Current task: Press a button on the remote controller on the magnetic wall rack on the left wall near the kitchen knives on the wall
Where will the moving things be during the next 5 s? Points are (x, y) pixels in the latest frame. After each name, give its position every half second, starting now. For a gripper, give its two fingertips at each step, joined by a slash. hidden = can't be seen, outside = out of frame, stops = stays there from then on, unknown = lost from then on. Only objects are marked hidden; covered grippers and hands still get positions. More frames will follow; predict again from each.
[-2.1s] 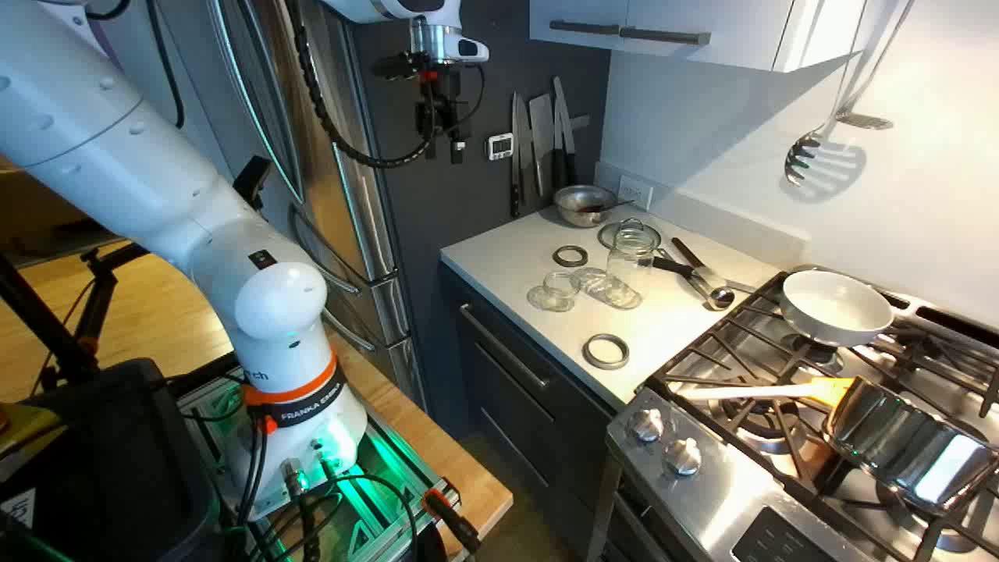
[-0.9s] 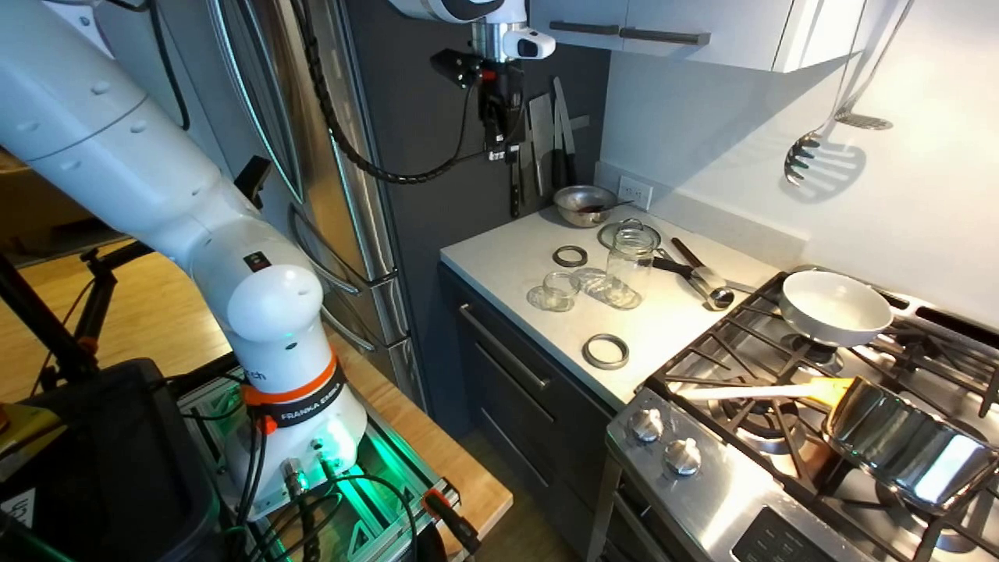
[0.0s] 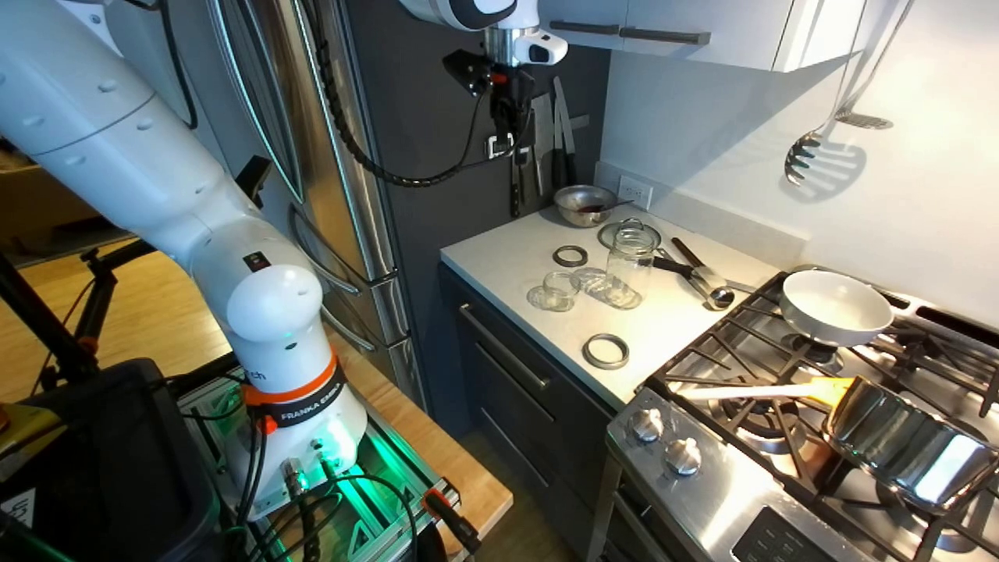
gripper: (522, 164)/(504, 147) (522, 164)/(504, 147) (525, 174)/(508, 152) (531, 183)/(517, 152) (524, 177)/(519, 141) (519, 178)/(526, 142) (517, 177)/(532, 147) (516, 178)/(530, 148) (513, 175)/(533, 148) stops

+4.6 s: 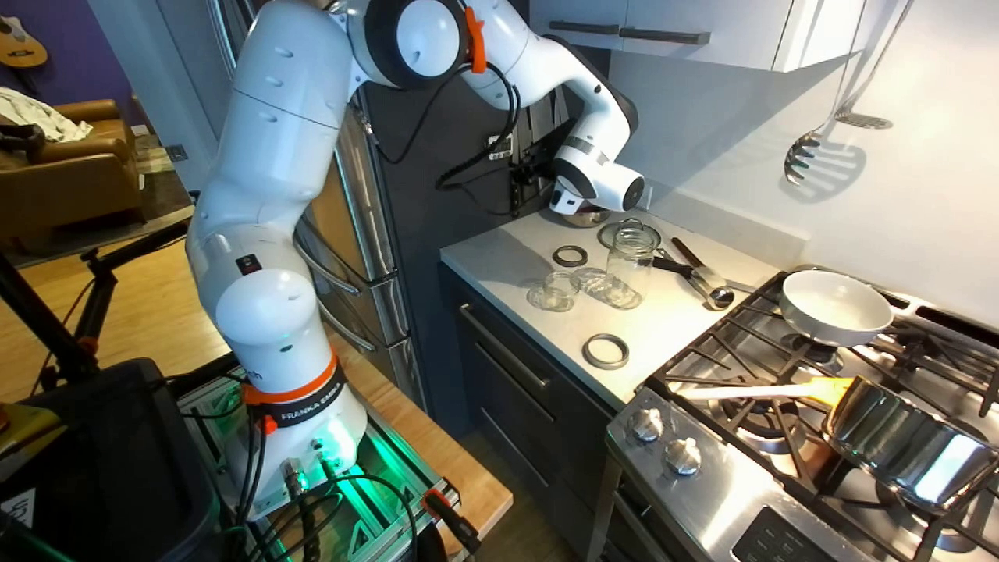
gripper: (510, 168)/(536, 150) (506, 169)/(532, 155) (508, 163)/(529, 154) (512, 157)/(517, 155) (511, 157)/(511, 157) stops

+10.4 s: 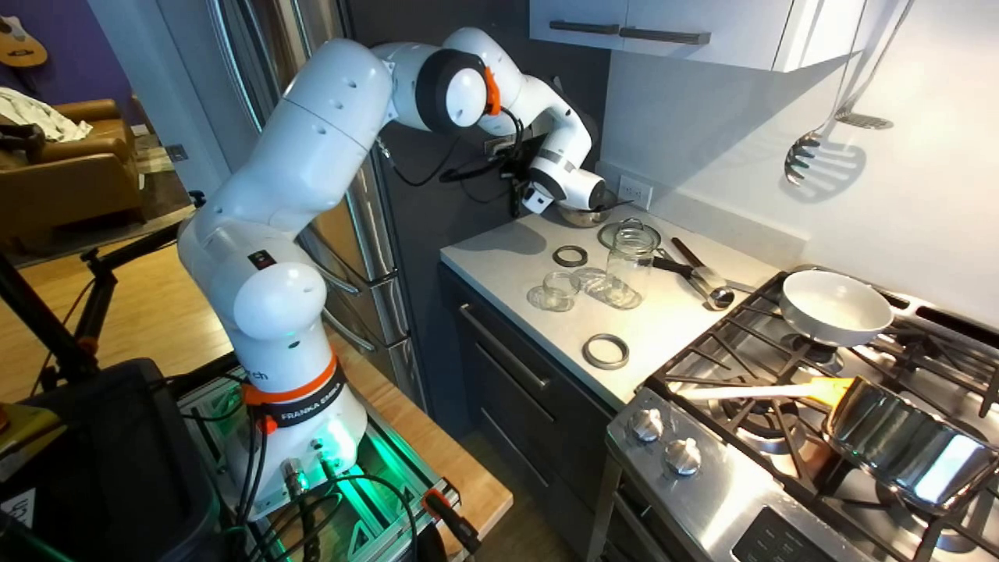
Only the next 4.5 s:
gripper: (497, 164)/(497, 164) (499, 163)/(500, 162) (499, 163)/(499, 163) (496, 165)/(496, 165) (498, 166)/(498, 166) (503, 164)/(506, 163) (501, 166)/(518, 159) (500, 169)/(526, 160) stops

